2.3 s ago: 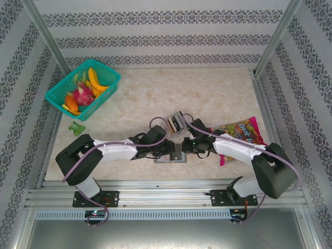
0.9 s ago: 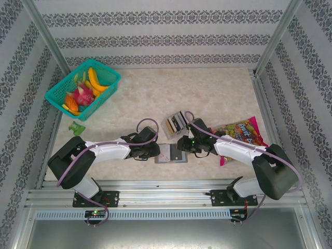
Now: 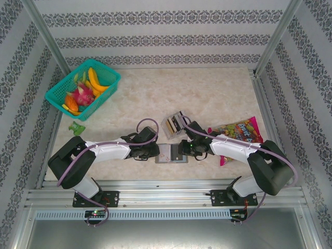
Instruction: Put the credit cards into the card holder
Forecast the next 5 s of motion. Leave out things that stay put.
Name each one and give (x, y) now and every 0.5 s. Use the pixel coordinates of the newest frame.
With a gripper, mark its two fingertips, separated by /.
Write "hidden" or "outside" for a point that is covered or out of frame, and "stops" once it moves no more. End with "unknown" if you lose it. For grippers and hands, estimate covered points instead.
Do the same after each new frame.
dark gray credit card: (177, 153) (175, 152) (174, 151) (168, 151) stops
robot's left gripper: (155, 153)/(157, 152) (155, 153)/(157, 152) (155, 153)/(157, 152) (151, 149)/(154, 148) (142, 148)/(146, 147) (155, 131)/(161, 128) (159, 125)/(165, 120) (161, 128)/(167, 123) stops
robot's right gripper: (181, 151)/(185, 152) (177, 151)/(182, 152) (174, 148)/(178, 149) (162, 149)/(166, 150) (163, 143)/(168, 144) (176, 121)/(180, 120) (175, 120)/(179, 118) (176, 123)/(181, 120) (177, 122)/(181, 119) (178, 121)/(179, 120) (178, 119)/(178, 119)

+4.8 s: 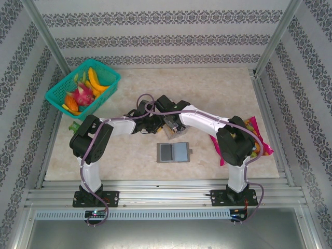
black VIP credit card: (176, 123) (176, 122) (175, 122) hidden (183, 145) (177, 149) (176, 152) (174, 152) (173, 152) (172, 154) (174, 151)
robot's left gripper: (162, 127)/(167, 123) (162, 127)/(167, 123) (160, 126)/(165, 121) (154, 129)/(159, 125) (152, 145)/(158, 142) (155, 152)/(161, 149) stops
robot's right gripper: (178, 119)/(179, 119) (176, 118)/(176, 118) (176, 118)/(176, 118) (182, 123)/(182, 123) (186, 146)/(186, 146) (180, 147)/(180, 147) (180, 151)/(180, 151) (178, 150)/(178, 150) (175, 149)/(177, 149) (174, 152)/(174, 152) (175, 149)/(175, 149)

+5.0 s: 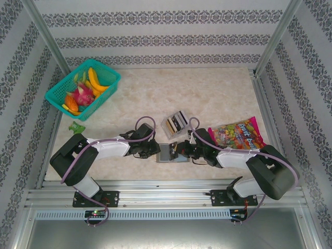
black VIP credit card: (174, 151) (172, 150) (170, 151) (168, 151) stops
robot's left gripper: (157, 152)/(159, 151) (157, 152)/(159, 151) (157, 152)/(159, 151) (157, 152)/(159, 151) (156, 152)/(159, 151) (151, 140)/(157, 137) (159, 125)/(164, 120) (160, 126)/(166, 121) stops
robot's right gripper: (175, 149)/(175, 149) (173, 149)/(173, 149) (173, 148)/(176, 150) (173, 150)/(173, 150) (169, 150)/(172, 151) (173, 127)/(178, 127) (172, 126)/(176, 124) (182, 115)/(187, 114) (181, 118)/(188, 117) (176, 118)/(182, 118) (175, 119)/(181, 118)

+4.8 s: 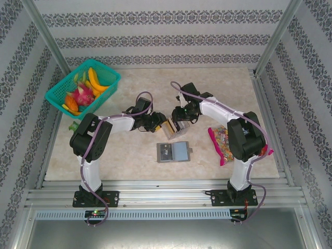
pale pink credit card: (179, 122) (179, 122) (179, 122) (179, 122) (179, 122) (179, 119) (182, 111) (183, 107) (183, 119) (180, 125) (177, 130)
robot's left gripper: (161, 126)/(166, 122) (161, 126)/(166, 122) (161, 126)/(166, 122) (161, 126)/(166, 121) (162, 126)/(167, 121) (162, 126)/(167, 121) (162, 126)/(167, 121) (162, 126)/(167, 121) (161, 125)/(167, 120) (165, 133)/(171, 129) (173, 133)/(175, 131)
robot's right gripper: (175, 119)/(181, 119) (175, 118)/(181, 118) (175, 118)/(181, 117) (176, 119)/(182, 119) (175, 118)/(180, 118) (178, 117)/(179, 117) (183, 114)/(183, 114) (183, 107)/(183, 107) (183, 120)/(183, 120) (181, 129)/(181, 129) (179, 129)/(179, 129)

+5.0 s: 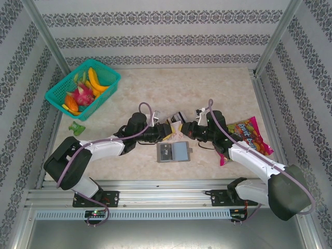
pale pink credit card: (177, 130) (177, 131) (174, 133) (172, 143) (169, 147) (165, 151) (165, 151) (168, 150) (170, 149) stops
robot's left gripper: (173, 133)/(175, 131) (172, 132)/(173, 132) (171, 134)/(171, 134) (169, 148)/(170, 148) (166, 150)/(166, 150) (162, 151)/(162, 151) (160, 153)/(160, 153) (163, 150)/(164, 150) (167, 151)/(167, 150) (166, 151)/(166, 151) (168, 151)/(169, 151)
robot's right gripper: (179, 129)/(179, 129) (179, 128)/(179, 129) (182, 134)/(187, 137) (185, 147)/(189, 149) (185, 148)/(189, 149) (181, 149)/(189, 149) (184, 149)/(189, 148) stops

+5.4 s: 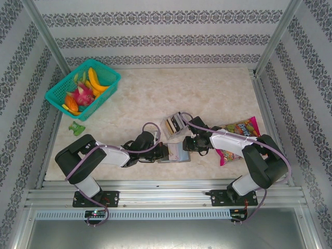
pale pink credit card: (173, 151) (174, 151) (177, 151) (178, 151) (178, 151) (180, 151) stops
robot's left gripper: (170, 152)/(170, 152) (171, 152)/(171, 152) (173, 152)/(175, 151) (171, 152)/(173, 151) (172, 153)/(175, 152) (176, 153)/(179, 152) (172, 150)/(176, 150) (170, 151)/(174, 151) (173, 151)/(178, 151) (175, 152)/(178, 151) (169, 148)/(173, 148)

